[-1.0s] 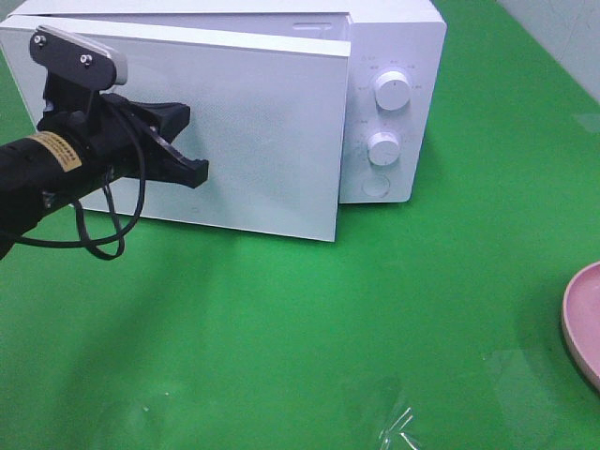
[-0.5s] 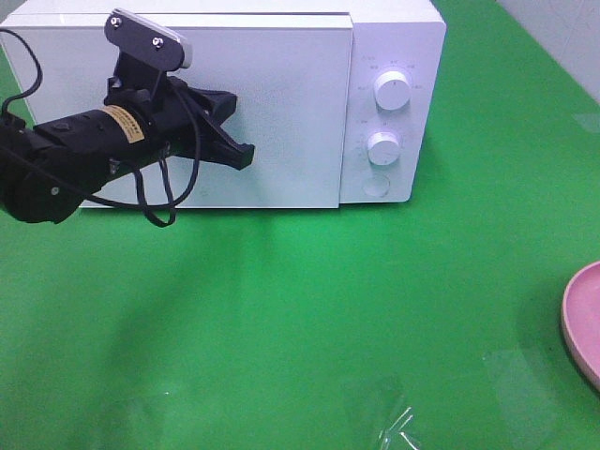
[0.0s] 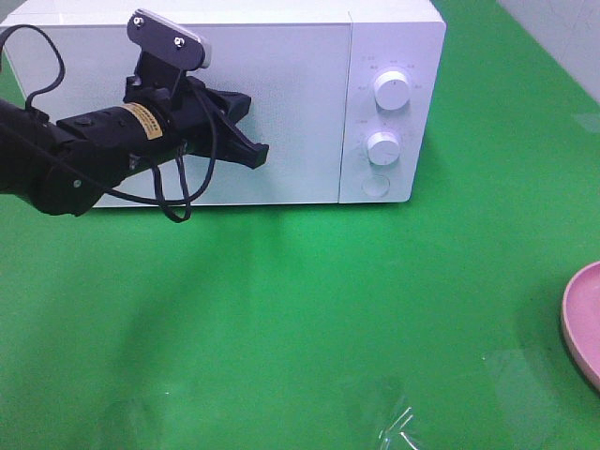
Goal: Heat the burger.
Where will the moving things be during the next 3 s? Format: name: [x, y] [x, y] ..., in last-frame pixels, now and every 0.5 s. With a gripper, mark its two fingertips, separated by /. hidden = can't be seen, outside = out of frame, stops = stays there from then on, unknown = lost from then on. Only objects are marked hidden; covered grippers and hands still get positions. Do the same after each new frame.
black robot gripper: [249, 101]/[266, 154] [233, 165]/[244, 210] [217, 228]/[222, 265] [73, 211]/[83, 272] outside outside outside

